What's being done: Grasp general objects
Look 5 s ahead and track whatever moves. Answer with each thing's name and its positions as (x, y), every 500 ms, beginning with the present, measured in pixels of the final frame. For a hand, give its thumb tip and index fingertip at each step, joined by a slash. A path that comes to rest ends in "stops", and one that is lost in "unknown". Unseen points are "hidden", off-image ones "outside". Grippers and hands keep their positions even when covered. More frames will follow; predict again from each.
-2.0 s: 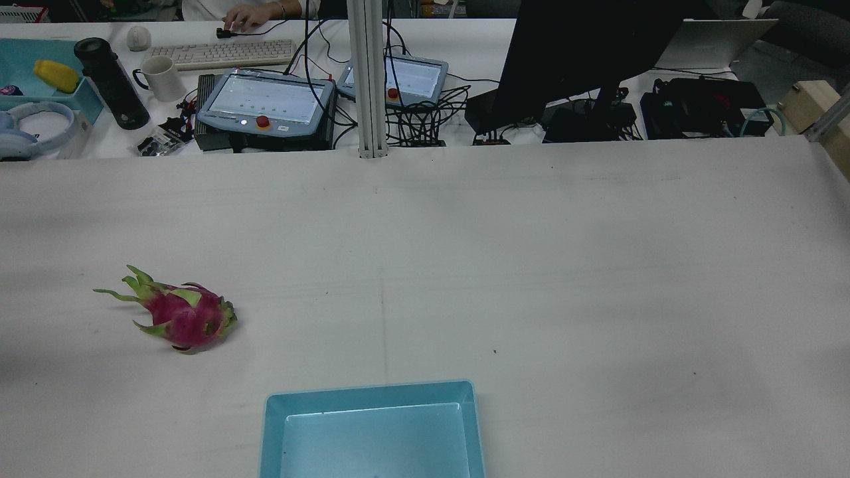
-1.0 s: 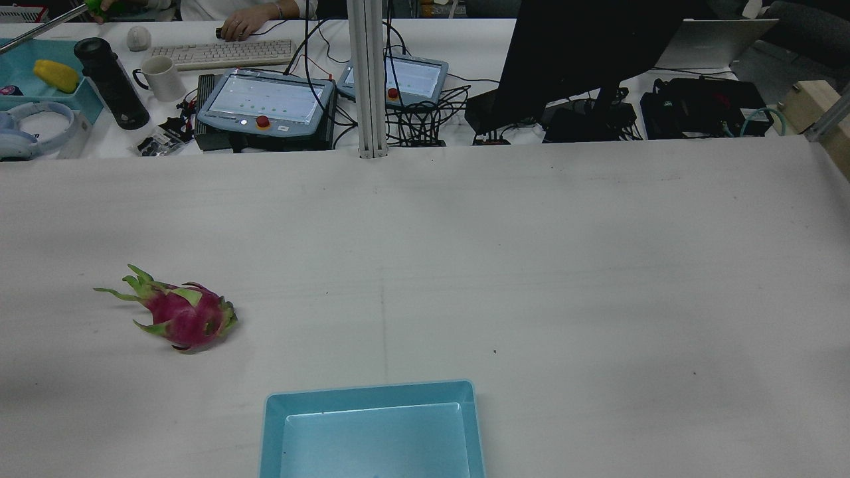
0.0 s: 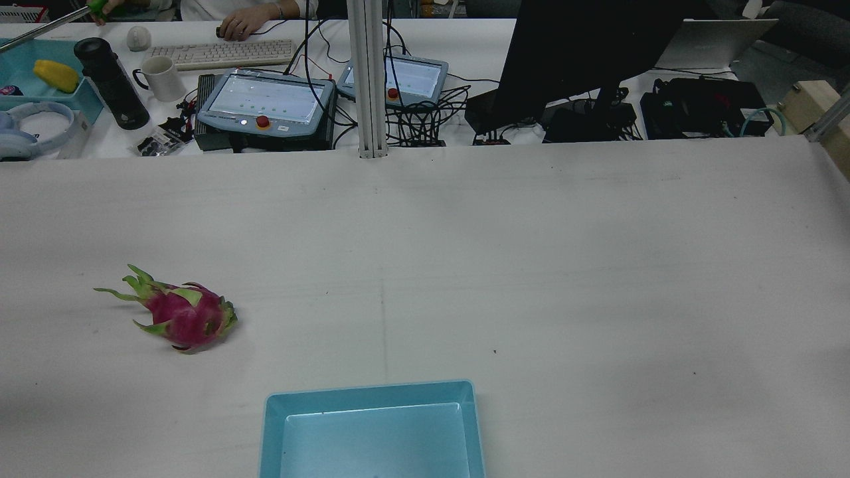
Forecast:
white robot hand: outside (4, 156)/(38, 55) (109, 247)/(199, 146) (200, 270)/(248, 183) (196, 278)/(235, 202) (198, 297)/(234, 220) (200, 314)/(236, 240) (202, 331)/(238, 261) (202, 347)/(237, 279) (197, 363)/(231, 294) (195, 365)/(225, 298)
human hand on the left: (109, 11)/(101, 23) (109, 11)/(101, 23) (109, 11)/(101, 22) (109, 11)/(101, 21) outside (135, 13)/(123, 20) (141, 21)/(126, 27) (147, 29)/(130, 34) (151, 35)/(133, 39) stops

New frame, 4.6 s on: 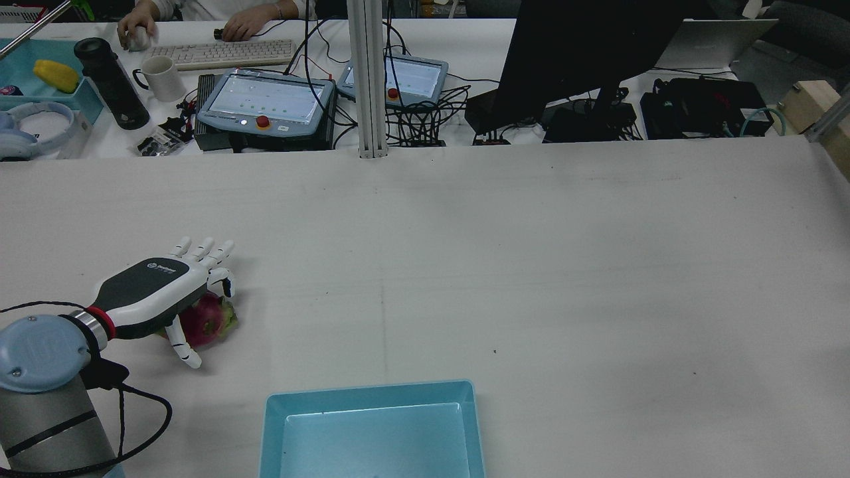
pink dragon fruit: (186, 313) (186, 313) (186, 314) (186, 315) (185, 312) (188, 289) (206, 229) (218, 172) (244, 167) (286, 196) (355, 292)
white robot hand: (197, 365)/(230, 296) (195, 365)/(224, 298) (195, 361)/(219, 299) (199, 350)/(216, 297) (198, 346)/(212, 295) (201, 322)/(213, 270) (221, 260)/(230, 205) (234, 204)/(250, 142) (258, 196)/(288, 132) (295, 221)/(341, 159) (358, 326)/(417, 263)

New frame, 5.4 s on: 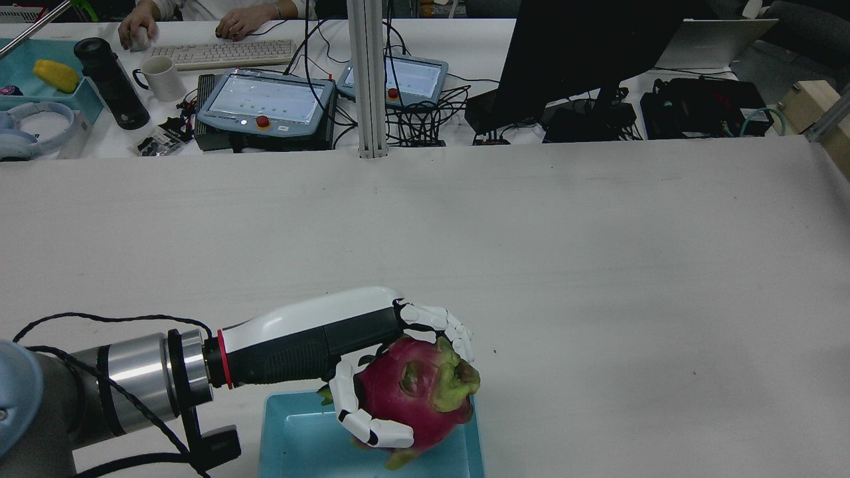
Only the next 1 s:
pink dragon fruit: (409, 394) (436, 444) (434, 454)
white robot hand: (412, 437)/(471, 364) (380, 477)/(489, 417) (381, 477)/(487, 430)

